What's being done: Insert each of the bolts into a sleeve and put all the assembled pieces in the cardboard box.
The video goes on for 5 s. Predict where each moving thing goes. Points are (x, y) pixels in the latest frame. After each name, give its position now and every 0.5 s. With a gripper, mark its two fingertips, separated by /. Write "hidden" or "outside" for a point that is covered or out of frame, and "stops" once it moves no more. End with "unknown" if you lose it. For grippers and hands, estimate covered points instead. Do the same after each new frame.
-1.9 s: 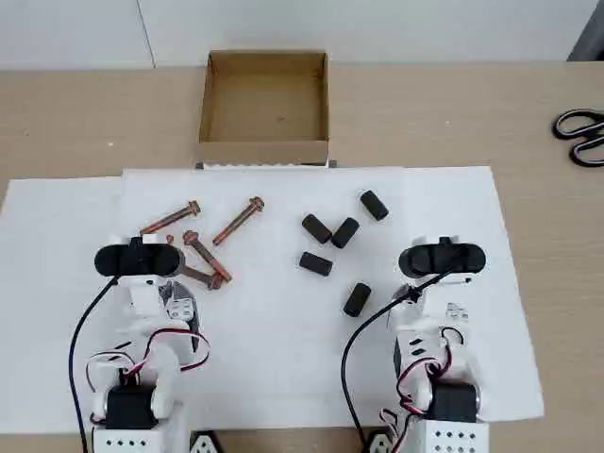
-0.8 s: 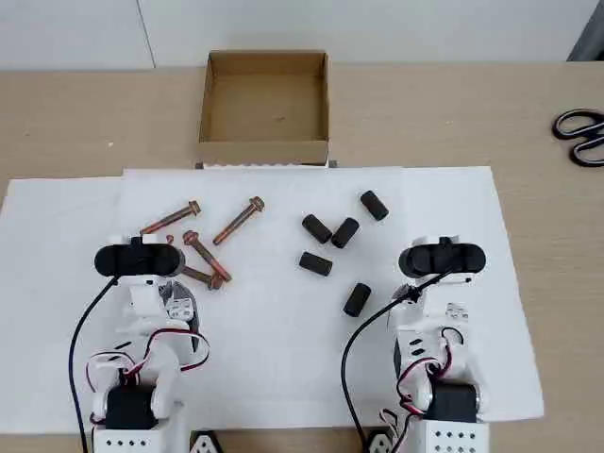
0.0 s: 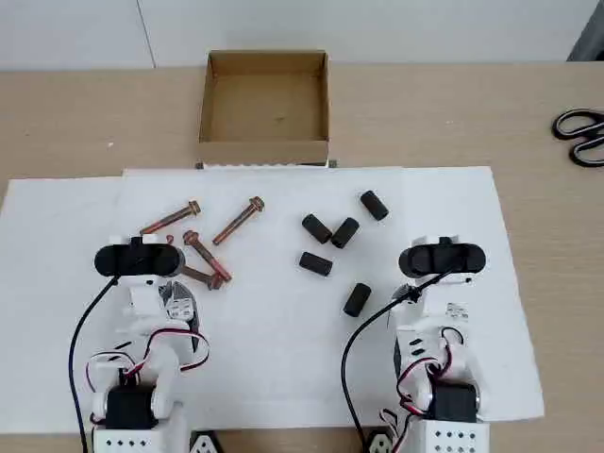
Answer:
left gripper: (170, 281)/(176, 281) (171, 280)/(176, 280) (154, 253)/(163, 251) (115, 214)/(125, 212) (130, 230)/(139, 230) (136, 239)/(146, 239) (141, 251)/(151, 251) (145, 257)/(155, 257) (149, 261)/(160, 261) (159, 257)/(172, 258) (170, 253)/(185, 256)
right gripper: (402, 286)/(409, 284) (402, 286)/(409, 284) (402, 286)/(409, 284) (402, 286)/(409, 284) (403, 275)/(412, 273) (399, 234)/(415, 228) (375, 197)/(401, 185) (366, 203)/(394, 192) (360, 208)/(388, 197) (363, 206)/(387, 195) (366, 203)/(387, 192)

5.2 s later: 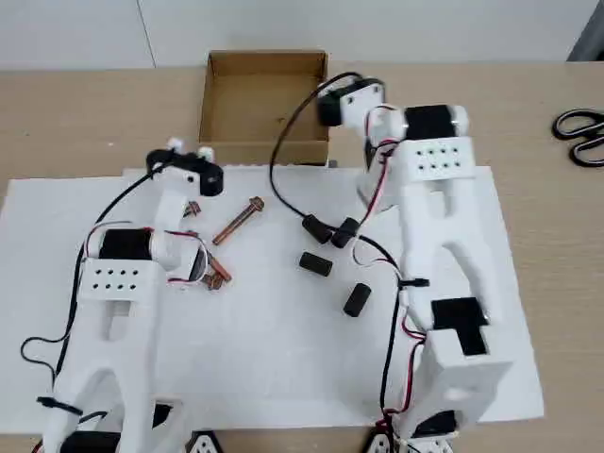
copper flange bolt: (239, 221) (239, 221) (239, 221) (239, 221) (237, 217) (232, 208) (228, 203) (233, 215) (228, 225) (248, 242) (251, 244)
black sleeve: hidden (441, 232) (443, 238) (444, 244) (442, 250) (432, 254) (425, 257) hidden (303, 284) (285, 287) (283, 284)
left gripper: (174, 252)/(190, 255) (199, 216)/(226, 225) (212, 214)/(237, 224) (225, 211)/(248, 224) (231, 204)/(251, 216) (227, 190)/(244, 198) (223, 182)/(238, 185) (217, 195)/(236, 193) (207, 211)/(226, 202) (227, 227)/(248, 219) (228, 228)/(249, 220)
right gripper: (367, 202)/(387, 192) (429, 235)/(451, 226) (431, 240)/(453, 233) (433, 246)/(455, 239) (430, 252)/(452, 245) (421, 258)/(443, 253) (402, 265)/(424, 259) (345, 273)/(365, 263) (293, 294)/(313, 279) (280, 298)/(298, 282) (278, 295)/(296, 279)

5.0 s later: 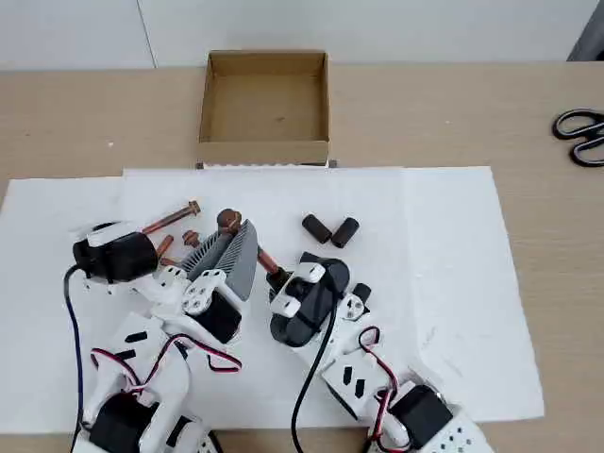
copper flange bolt: (251, 244) (257, 251) (265, 261) (277, 281) (282, 289) (324, 269) hidden hidden hidden hidden hidden
black sleeve: (283, 284) (284, 282) (283, 280) (278, 280) hidden (318, 265) hidden hidden hidden hidden hidden
left gripper: (228, 228)/(249, 220) (236, 235)/(257, 228) (244, 245)/(264, 241) (254, 264)/(270, 276) (231, 245)/(291, 261) (185, 238)/(194, 237) (183, 248)/(191, 247) stops
right gripper: (278, 295)/(296, 279) (278, 293)/(296, 277) (277, 292)/(295, 276) (273, 292)/(291, 276) (276, 295)/(293, 279) (308, 272)/(329, 260) (333, 226)/(355, 217) (313, 154)/(332, 145) (293, 96)/(312, 87) (289, 100)/(314, 90) (289, 111)/(314, 101)

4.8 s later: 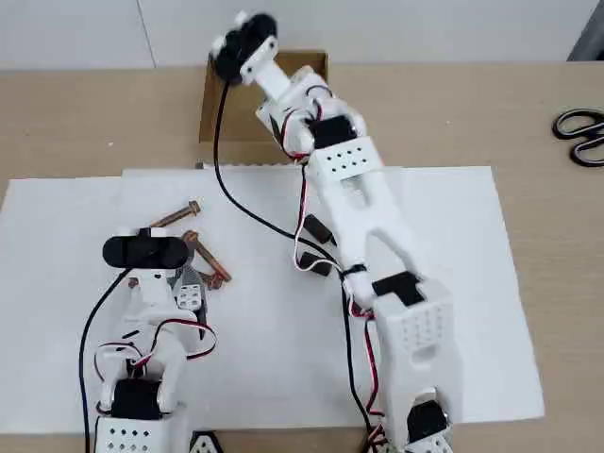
black sleeve: (315, 263) (315, 263) (315, 263) (315, 263) (315, 263) hidden hidden (312, 254) hidden (387, 251) (416, 278)
left gripper: (183, 247)/(191, 247) (183, 247)/(191, 247) (183, 247)/(191, 247) (183, 247)/(191, 247) (183, 247)/(191, 247) (183, 247)/(191, 247) (183, 247)/(191, 247) (183, 247)/(191, 247) (183, 247)/(191, 247) (157, 235)/(165, 234) (138, 230)/(151, 226)
right gripper: (287, 101)/(312, 91) (292, 126)/(316, 117) (304, 181)/(328, 170) (304, 232)/(324, 214) (306, 267)/(323, 242) (309, 273)/(322, 249) (309, 273)/(319, 254) (307, 267)/(317, 248) (319, 245)/(334, 232) (364, 247)/(384, 240) (405, 274)/(428, 274)

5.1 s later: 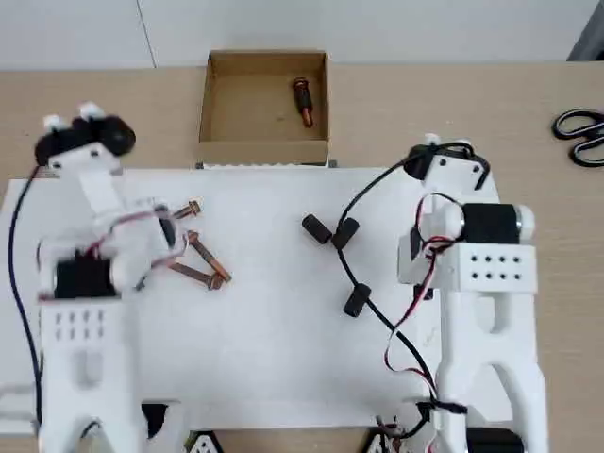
black sleeve: (424, 285) (442, 289) (442, 289) (441, 290) (440, 287) (440, 286) (440, 286) (442, 283) hidden (403, 264) hidden
copper flange bolt: (207, 256) (207, 256) (207, 256) (205, 257) (201, 260) (200, 260) (201, 259) (201, 261) (166, 205) (210, 245) (207, 260)
left gripper: (135, 230)/(149, 225) (165, 250)/(192, 235) (172, 260)/(200, 242) (176, 262)/(201, 244) (176, 259)/(195, 244) (178, 259)/(195, 244) (182, 260)/(198, 245) (181, 261)/(196, 249) (150, 196)/(165, 188) (194, 226)/(213, 218) (188, 245)/(207, 235)
right gripper: (412, 280)/(435, 281) (430, 282)/(453, 286) (430, 282)/(453, 286) (429, 284)/(452, 288) (429, 281)/(451, 285) (428, 280)/(451, 284) (428, 280)/(451, 284) (430, 277)/(453, 281) (441, 273)/(464, 276) (391, 267)/(415, 266) (317, 306)/(338, 294)

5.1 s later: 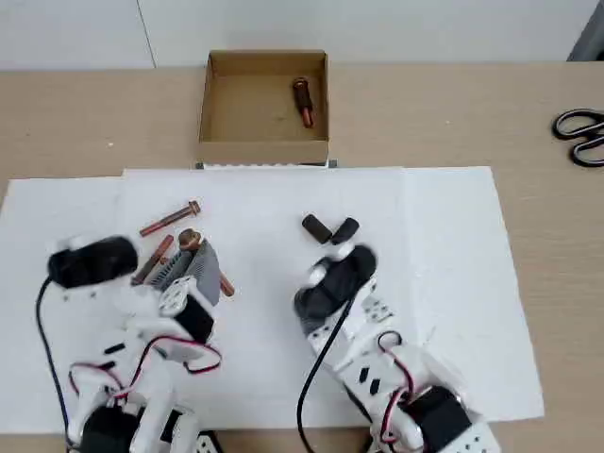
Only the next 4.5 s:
black sleeve: hidden (282, 306) (281, 301) (280, 298) (280, 297) (280, 296) (285, 295) (291, 294) (330, 267) (354, 192)
copper flange bolt: (207, 262) (231, 265) (241, 261) (250, 265) (263, 279) (277, 294) (287, 298) (297, 299) (336, 271) (357, 195)
left gripper: (187, 249)/(206, 239) (210, 252)/(229, 240) (218, 247)/(238, 235) (227, 249)/(248, 239) (241, 264)/(263, 257) (256, 278)/(278, 274) (249, 269)/(281, 269) (237, 254)/(280, 259) (205, 243)/(229, 245) (198, 252)/(206, 251)
right gripper: (302, 313)/(323, 299) (281, 316)/(299, 301) (275, 313)/(293, 297) (274, 310)/(292, 294) (274, 309)/(292, 293) (274, 308)/(292, 292) (278, 306)/(296, 290) (283, 304)/(302, 289) (319, 272)/(341, 262) (339, 198)/(365, 190)

